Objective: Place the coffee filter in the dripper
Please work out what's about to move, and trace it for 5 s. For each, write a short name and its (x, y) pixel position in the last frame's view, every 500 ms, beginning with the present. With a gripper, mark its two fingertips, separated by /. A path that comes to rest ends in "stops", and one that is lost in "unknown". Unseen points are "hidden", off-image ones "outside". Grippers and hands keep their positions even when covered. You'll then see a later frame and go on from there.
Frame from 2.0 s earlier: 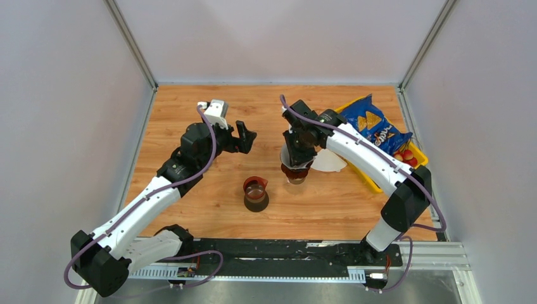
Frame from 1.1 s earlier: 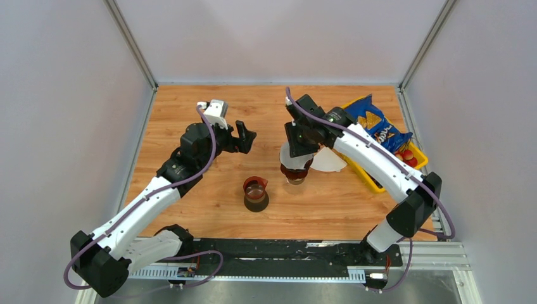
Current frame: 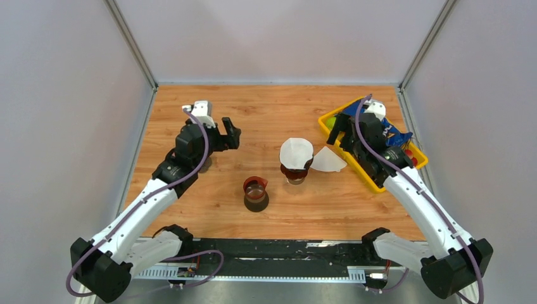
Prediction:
smoky transparent dripper: (197, 157) (197, 157) (197, 157) (197, 157) (197, 157) (196, 159) (216, 155) (236, 151) (246, 169) (250, 177) (252, 178)
robot's left gripper: (215, 130)/(239, 129) (186, 152)/(206, 139) (180, 169)/(199, 153) (175, 172)/(191, 154) (180, 170)/(187, 161) (186, 162)/(187, 161) (199, 153)/(200, 152) (228, 148)/(229, 148) (242, 166)/(243, 166) (246, 173)/(247, 173) (246, 173)/(249, 174)
robot's right gripper: (331, 134)/(357, 140) (342, 136)/(366, 146) (339, 136)/(363, 145) (335, 137)/(359, 145) (334, 138)/(358, 145) (333, 137)/(358, 145) (336, 137)/(360, 145) stops

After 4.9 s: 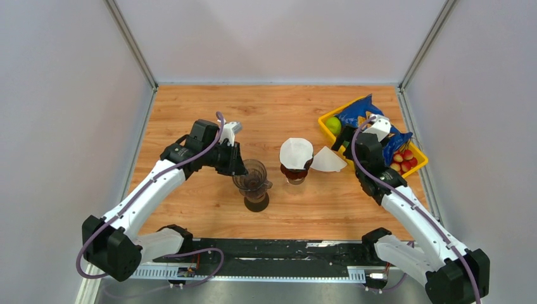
white paper coffee filter: (328, 160) (328, 160) (328, 160) (328, 160) (328, 160) (328, 160) (328, 160) (328, 160) (327, 160) (332, 141) (320, 104)
robot's left gripper: (246, 173)/(248, 174) (246, 171)/(252, 173) (241, 160)/(258, 165) (221, 142)/(243, 142) (191, 146)/(211, 135) (191, 150)/(210, 137) (191, 151)/(210, 139) (187, 149)/(205, 137) (187, 149)/(205, 137) (190, 148)/(209, 137) (206, 140)/(223, 134)
robot's right gripper: (338, 137)/(363, 145) (338, 137)/(363, 145) (340, 135)/(365, 143) (341, 136)/(366, 144) (331, 146)/(355, 152) (324, 153)/(345, 161) (320, 161)/(338, 167) (324, 161)/(336, 166) (329, 162)/(331, 163) (336, 141)/(337, 142) (324, 109)/(326, 109)

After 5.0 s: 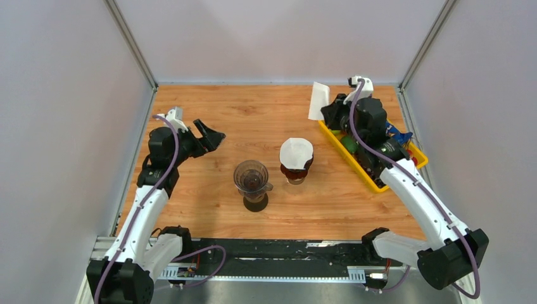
white paper coffee filter: (319, 102) (270, 124) (249, 137) (248, 140) (247, 138) (247, 136) (248, 141) (250, 147) (249, 147) (248, 145) (248, 141)
robot's left gripper: (207, 140)/(223, 134) (226, 129)/(237, 129) (237, 130)/(247, 133) (240, 130)/(248, 133) (248, 133)/(249, 133) (246, 132)/(246, 132) (247, 134)/(247, 134) (251, 146)/(251, 146) (251, 144)/(251, 144) (249, 141)/(250, 149) (240, 129)/(248, 143)
robot's right gripper: (322, 109)/(323, 109) (267, 126)/(268, 125) (255, 139)/(256, 138) (254, 141)/(255, 140) (254, 136)/(255, 135) (254, 132)/(269, 120) (273, 128)/(294, 118) (265, 156)/(270, 143) (258, 158)/(259, 153) (258, 152)/(258, 152) (258, 144)/(258, 144)

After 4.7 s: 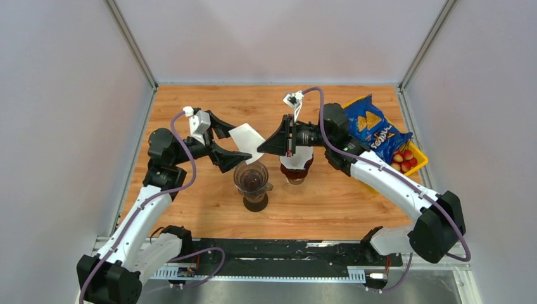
robot's left gripper: (245, 131)/(251, 154) (242, 126)/(246, 132) (245, 131)/(245, 131) (244, 134)/(244, 134) stops
robot's right gripper: (258, 148)/(258, 148) (259, 145)/(259, 145) (260, 141)/(261, 140) (271, 131)/(288, 122) (274, 139)/(290, 129) (271, 143)/(285, 130) (268, 146)/(280, 130) (276, 131)/(293, 119) (276, 137)/(293, 126) (273, 145)/(288, 132) (271, 146)/(285, 133)

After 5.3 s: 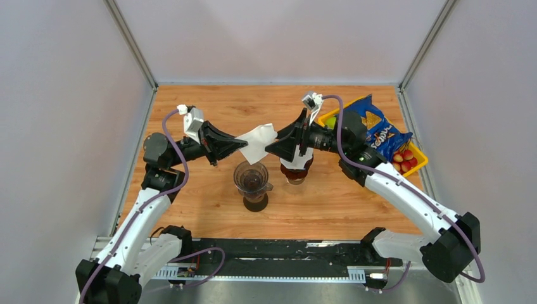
robot's left gripper: (247, 141)/(247, 141) (247, 142)/(247, 142) (248, 130)/(253, 150) (257, 139)/(257, 139) (255, 139)/(255, 139) stops
robot's right gripper: (266, 147)/(273, 135) (265, 141)/(265, 141) (263, 145)/(263, 145) (262, 143)/(262, 142) (271, 137)/(284, 124) (275, 132)/(291, 120) (269, 138)/(282, 126) (265, 144)/(275, 130) (257, 144)/(267, 131) (252, 138)/(260, 131) (262, 127)/(275, 120)

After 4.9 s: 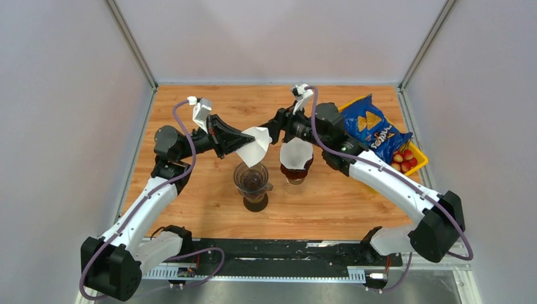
robot's right gripper: (257, 128)/(269, 121) (278, 127)/(296, 119) (267, 142)/(282, 132) (264, 139)/(278, 129) (265, 136)/(281, 127) (266, 136)/(282, 127) (264, 139)/(278, 128) (263, 139)/(277, 128) (267, 131)/(284, 122) (266, 132)/(282, 122) (261, 132)/(277, 122)

